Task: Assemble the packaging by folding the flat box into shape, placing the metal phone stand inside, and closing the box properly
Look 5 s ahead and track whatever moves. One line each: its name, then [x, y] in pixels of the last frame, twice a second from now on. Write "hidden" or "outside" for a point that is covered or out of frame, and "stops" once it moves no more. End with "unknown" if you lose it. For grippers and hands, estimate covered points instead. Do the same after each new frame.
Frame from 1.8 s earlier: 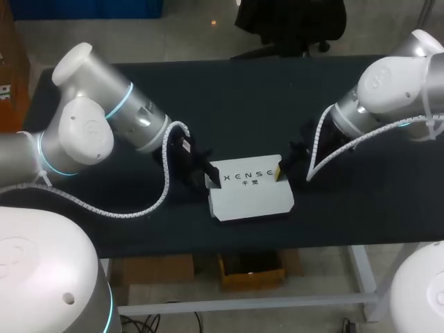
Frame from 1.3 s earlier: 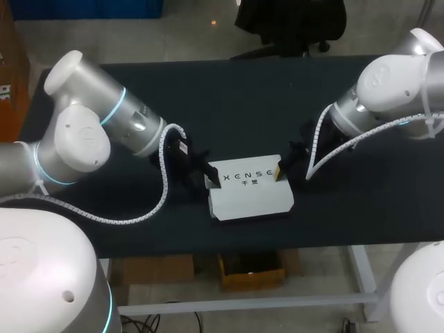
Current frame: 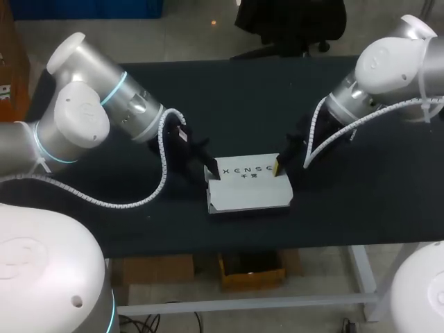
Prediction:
robot's left gripper: [211, 177] [211, 176] [212, 175] [212, 173] [213, 172] [214, 170] [215, 169] [215, 168] [215, 166] [214, 162] [213, 160]
robot's right gripper: [285, 175] [286, 173] [286, 172] [286, 169] [286, 168] [285, 167] [284, 166] [282, 165] [283, 164] [283, 159] [282, 156]

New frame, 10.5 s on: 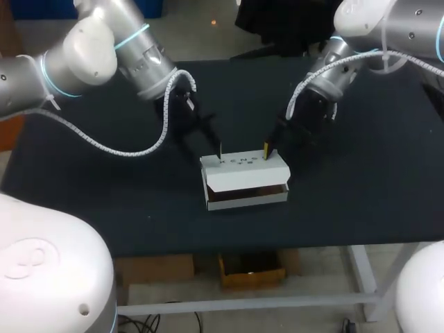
robot's left gripper: [208, 157] [219, 148] [224, 144] [229, 157] [232, 165] [229, 165] [230, 166] [226, 169] [225, 168] [225, 169] [225, 172]

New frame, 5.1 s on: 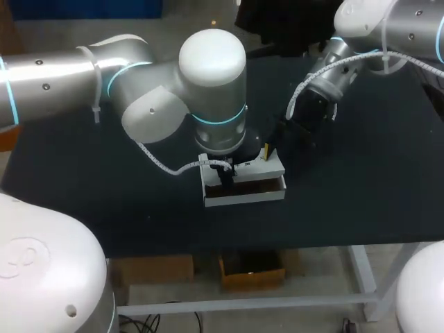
robot's left gripper: [225, 172] [224, 176] [224, 179] [225, 180] [226, 181] [226, 181] [226, 182] [228, 181] [222, 172] [216, 173] [215, 178]
robot's right gripper: [278, 162] [278, 162] [278, 162] [286, 160] [279, 163] [277, 172] [281, 175] stops

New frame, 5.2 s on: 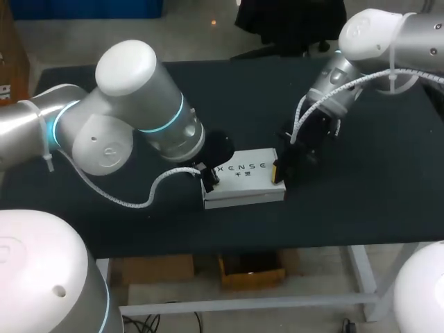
robot's left gripper: [215, 179] [215, 185] [215, 185] [216, 186] [221, 179] [236, 186] [258, 205] [263, 209] [264, 214] [258, 211] [253, 208]
robot's right gripper: [278, 179] [279, 182] [279, 180] [281, 183] [285, 162] [319, 137] [341, 122] [345, 124] [353, 119] [355, 113] [352, 109]

